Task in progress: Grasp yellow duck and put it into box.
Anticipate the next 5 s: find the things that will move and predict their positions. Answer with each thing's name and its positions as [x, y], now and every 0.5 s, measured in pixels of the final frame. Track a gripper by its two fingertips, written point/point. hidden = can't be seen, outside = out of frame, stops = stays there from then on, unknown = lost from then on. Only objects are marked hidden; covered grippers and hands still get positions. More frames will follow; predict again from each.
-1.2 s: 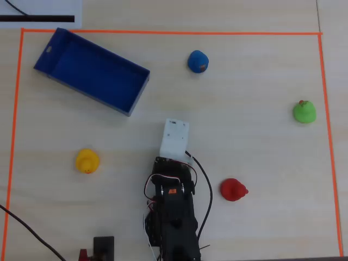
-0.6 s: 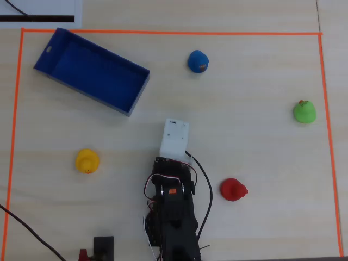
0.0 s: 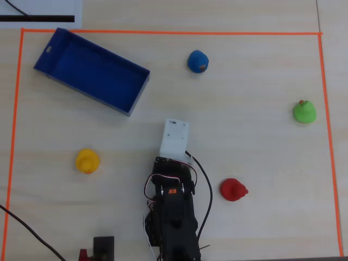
gripper: [169, 161]/[169, 161] [169, 161]/[169, 161] [169, 161]/[169, 161] [169, 161]/[169, 161] [169, 161]/[169, 161] [169, 157]/[153, 154] [113, 145]/[77, 138] [109, 163]/[77, 157] [105, 170]/[73, 164] [97, 169]/[66, 164] [98, 166]/[86, 164]

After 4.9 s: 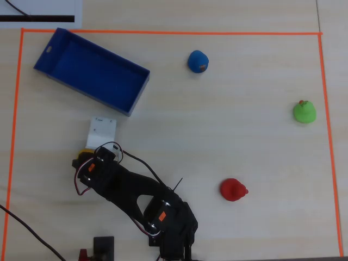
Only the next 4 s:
yellow rubber duck: [88, 160] [102, 138] [89, 102] [77, 65] [85, 71] [94, 77] [101, 82] stops
gripper: [100, 166]/[79, 163] [105, 144]/[102, 142] [81, 91]/[78, 89] [74, 68]/[71, 66] [94, 75]/[91, 74] [109, 74]/[84, 63] [151, 117]/[151, 117] [165, 161]/[165, 161] [166, 161]/[166, 161]

